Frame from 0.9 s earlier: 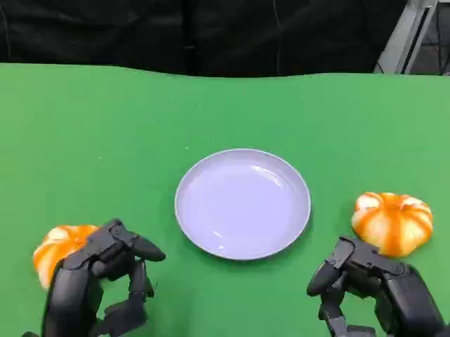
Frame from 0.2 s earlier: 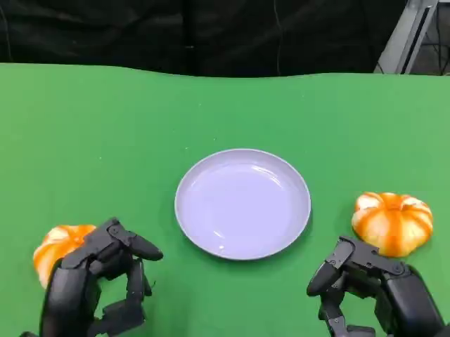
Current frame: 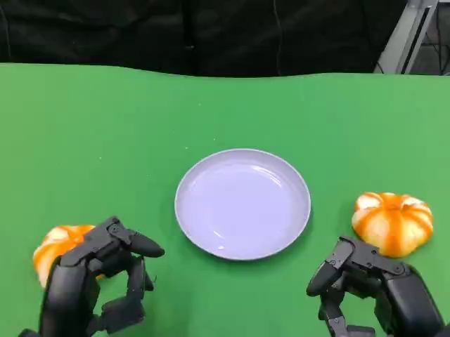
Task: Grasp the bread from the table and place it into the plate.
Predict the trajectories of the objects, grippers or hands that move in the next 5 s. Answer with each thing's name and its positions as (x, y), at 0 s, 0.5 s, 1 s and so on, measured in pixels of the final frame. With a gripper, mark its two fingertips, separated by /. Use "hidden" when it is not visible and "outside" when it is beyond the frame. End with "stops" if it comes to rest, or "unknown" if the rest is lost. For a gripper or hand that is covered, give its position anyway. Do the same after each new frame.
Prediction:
orange-striped bread bun: (76, 256) (76, 256) (76, 256) (76, 256) (80, 258) (87, 249) (129, 215) (178, 189) (219, 182) (244, 200) (253, 212)
left gripper: (153, 289)/(164, 253) (162, 286)/(156, 216) (124, 296)/(121, 207) (105, 284)/(101, 211) (97, 286)/(107, 237) (112, 268)/(110, 241) (151, 234)/(149, 211) (196, 209)/(197, 188) (234, 207)/(244, 170) (249, 218)/(258, 145) (231, 225)/(237, 146)
right gripper: (321, 317)/(309, 293) (318, 319)/(307, 295) (316, 319)/(305, 295) (314, 312)/(302, 289) (314, 315)/(302, 291) (314, 314)/(302, 290) (310, 316)/(297, 291) (308, 318)/(295, 293) (308, 320)/(296, 296) stops

